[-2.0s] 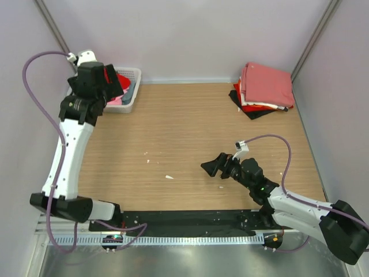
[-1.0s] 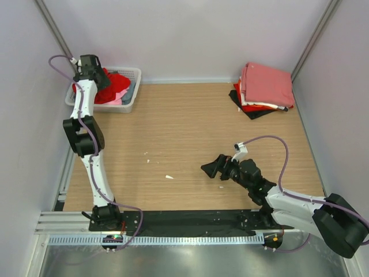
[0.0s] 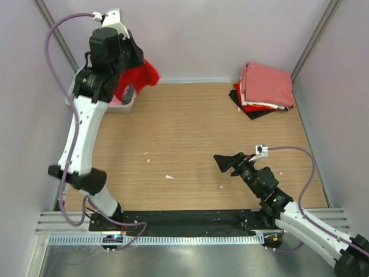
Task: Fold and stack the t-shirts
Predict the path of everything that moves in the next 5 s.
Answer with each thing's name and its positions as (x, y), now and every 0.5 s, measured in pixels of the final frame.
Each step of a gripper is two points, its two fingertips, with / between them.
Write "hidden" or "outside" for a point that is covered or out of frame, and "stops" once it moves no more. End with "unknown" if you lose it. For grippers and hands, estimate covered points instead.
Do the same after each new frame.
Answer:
red t-shirt: (133, 77) (159, 107) (185, 137) (201, 156) (201, 154) (199, 149) (194, 143) (189, 140) (183, 135) (174, 134) (179, 133)
robot's left gripper: (140, 51)/(140, 51) (148, 134)/(169, 134) (170, 174)/(188, 181) (190, 206)/(207, 220) (196, 214)/(196, 214) (181, 148)/(182, 148) (163, 139)/(163, 139) (163, 114)/(163, 114) (163, 106)/(164, 106) (160, 99)/(160, 99) (148, 96)/(148, 96)
robot's right gripper: (215, 155)/(226, 156) (248, 136)/(264, 144) (231, 158)/(251, 165) (230, 162)/(250, 169) (231, 164)/(250, 171) (220, 169)/(238, 176) (205, 169)/(220, 175) (199, 159)/(213, 162) (199, 153)/(207, 155) (190, 143)/(193, 144) (196, 119)/(196, 119)

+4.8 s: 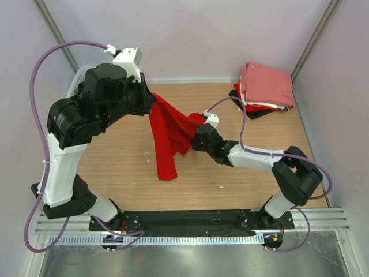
red t-shirt: (173, 132) (191, 134) (191, 147) (192, 160) (192, 163) (192, 163) (190, 158) (183, 158) (177, 158) stops
robot's left gripper: (155, 97)/(155, 97) (140, 109)/(140, 109) (140, 139)/(140, 139) (141, 149)/(141, 149) (139, 150)/(140, 150) (139, 150)/(139, 150) (133, 126)/(133, 126) (88, 112)/(88, 112) (78, 108)/(78, 108) (128, 102)/(131, 101) (127, 112)/(148, 109)
robot's right gripper: (193, 140)/(193, 140) (208, 110)/(219, 110) (217, 149)/(228, 149) (209, 187)/(219, 186) (210, 184)/(220, 183) (216, 185)/(217, 185) (207, 143)/(207, 143) (269, 117)/(269, 117) (298, 104)/(298, 103) (200, 81)/(211, 78) (199, 93)/(219, 89)

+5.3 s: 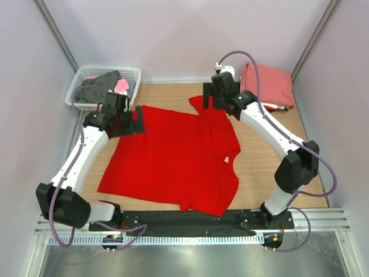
red t-shirt: (175, 158) (175, 158) (177, 141) (176, 138) (176, 138) (176, 138) (176, 138) (175, 137) stops
robot's left gripper: (124, 134)/(144, 130) (131, 156)/(148, 151) (135, 174)/(150, 168) (140, 168)/(155, 162) (126, 146)/(145, 143) (115, 155)/(135, 152) (108, 156)/(129, 152) stops
robot's right gripper: (207, 103)/(228, 103) (209, 138)/(227, 137) (202, 114)/(219, 113) (207, 112)/(224, 109) (220, 150)/(235, 153) (220, 175)/(232, 180) (222, 174)/(222, 174) (204, 127)/(207, 129) (210, 135)/(224, 139) (213, 153)/(227, 156) (211, 148)/(219, 149)

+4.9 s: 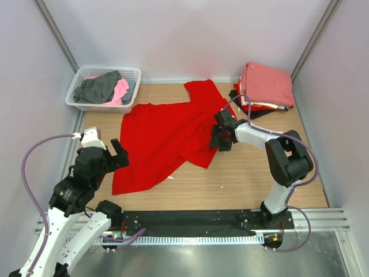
red t-shirt: (173, 135) (173, 135) (177, 139) (183, 145) (189, 149) stops
robot's left gripper: (105, 157)/(127, 151) (105, 157)/(126, 151) (105, 157)/(126, 151) (105, 156)/(127, 151) (105, 156)/(127, 150) (125, 148)/(144, 146) (139, 151)/(155, 149) (130, 192)/(145, 186) (118, 192)/(133, 179) (126, 197)/(135, 185) (131, 192)/(131, 191)
robot's right gripper: (211, 148)/(220, 150) (214, 150)/(215, 150) (229, 174)/(229, 174) (241, 190)/(241, 190) (248, 180)/(260, 192) (223, 146)/(242, 154) (216, 145)/(234, 150) (217, 181)/(238, 181) (221, 196)/(243, 196) (223, 195)/(245, 195) (226, 196)/(245, 197)

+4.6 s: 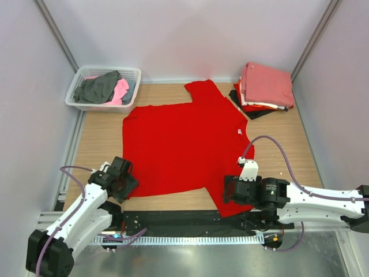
red t-shirt: (189, 149) (189, 149) (190, 148) (190, 148) (189, 141) (189, 133) stops
robot's left gripper: (127, 197)/(136, 187) (131, 191)/(131, 191) (132, 184)/(132, 184) (132, 178)/(132, 178) (135, 167)/(136, 167) (133, 153)/(133, 153) (131, 152)/(131, 152) (124, 152)/(136, 147) (121, 168)/(135, 160) (124, 175)/(136, 166) (123, 172)/(133, 164)
robot's right gripper: (224, 196)/(245, 196) (228, 198)/(243, 199) (220, 209)/(236, 209) (227, 209)/(228, 209) (215, 169)/(216, 169) (223, 138)/(223, 138) (221, 130)/(222, 130) (215, 120)/(230, 115) (241, 131)/(260, 138) (243, 159)/(253, 166) (246, 154)/(253, 161)

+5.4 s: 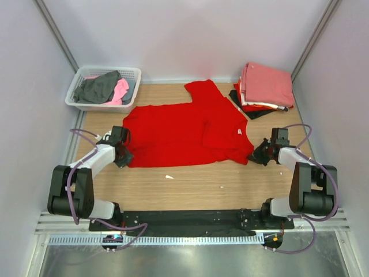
robot's left gripper: (127, 164)/(127, 164) (120, 165)/(120, 165) (119, 172)/(124, 168) (112, 160)/(126, 152) stops
robot's right gripper: (248, 158)/(248, 158) (259, 160)/(259, 160) (257, 158)/(263, 166) (242, 135)/(252, 141) (204, 145)/(210, 144) (203, 151)/(208, 149) (201, 152)/(207, 151) (204, 151)/(205, 151) (209, 144)/(209, 144) (224, 124)/(224, 124) (211, 140)/(224, 136)

